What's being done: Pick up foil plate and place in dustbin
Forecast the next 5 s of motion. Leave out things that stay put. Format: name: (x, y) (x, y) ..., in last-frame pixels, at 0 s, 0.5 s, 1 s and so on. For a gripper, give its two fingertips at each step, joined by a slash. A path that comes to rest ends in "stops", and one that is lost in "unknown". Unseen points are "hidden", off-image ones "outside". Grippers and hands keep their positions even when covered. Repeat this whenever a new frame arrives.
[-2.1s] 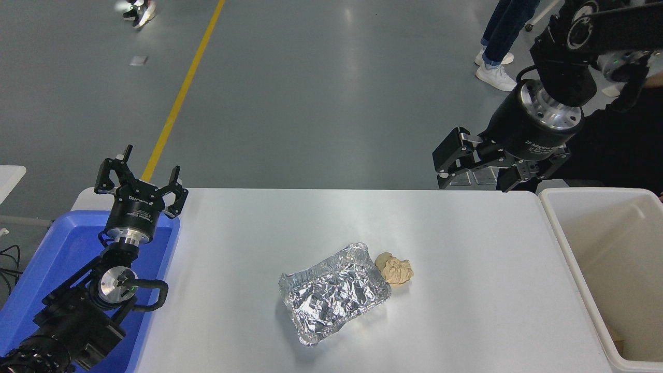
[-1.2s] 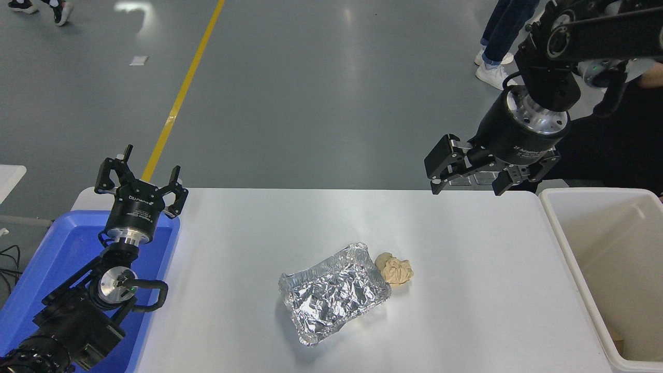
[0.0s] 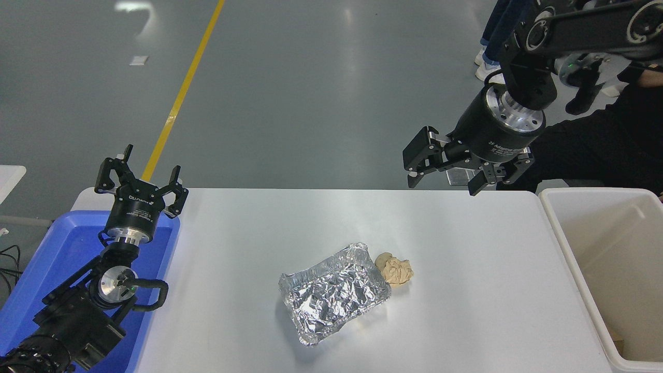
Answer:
crumpled foil plate: (335, 293) (335, 293) (335, 293) (335, 293) (335, 293) (335, 293) (335, 293) (335, 293) (335, 293) (333, 296) (325, 305)
robot's right gripper: (416, 181)/(471, 189) (394, 193)/(448, 202) (379, 215)/(428, 214) (382, 204)/(426, 201) (359, 218)/(401, 221) (334, 252)/(376, 262) (328, 285)/(369, 304) (339, 304)/(376, 330) (350, 297)/(382, 325) (363, 307)/(371, 315) (367, 311)/(367, 311)

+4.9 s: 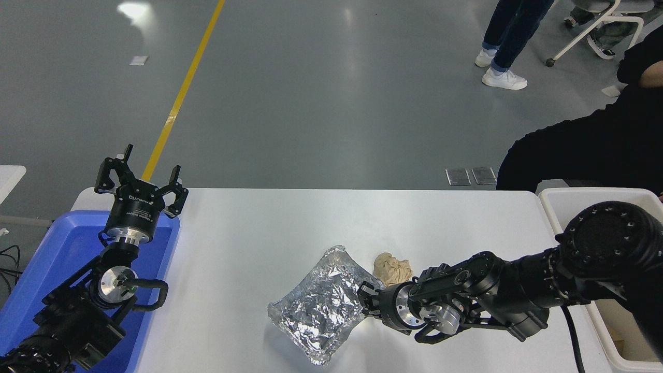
crumpled foil plate: (325, 305) (323, 305) (349, 246) (374, 200) (398, 183) (466, 168) (537, 167) (596, 192) (633, 227) (641, 259) (633, 286)
robot's right gripper: (368, 311)/(368, 311) (365, 311)/(365, 311) (390, 250)/(390, 250) (420, 193)/(420, 193) (441, 165)/(441, 165) (496, 152)/(496, 152) (583, 155)/(583, 155) (653, 180)/(653, 180) outside outside outside

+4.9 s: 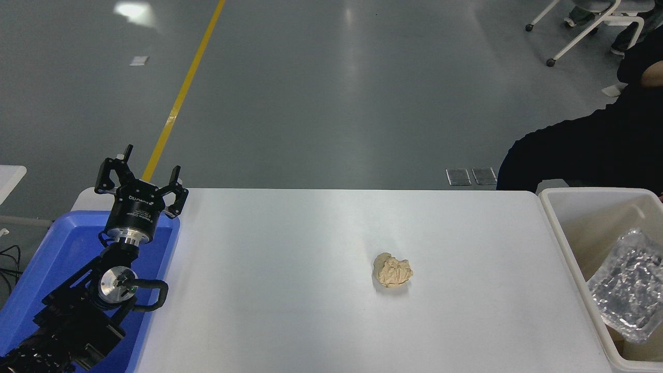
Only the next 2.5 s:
robot's right gripper: outside outside (555, 145)/(597, 165) (469, 131)/(514, 143) (442, 181)/(494, 184) (427, 204)/(484, 204)

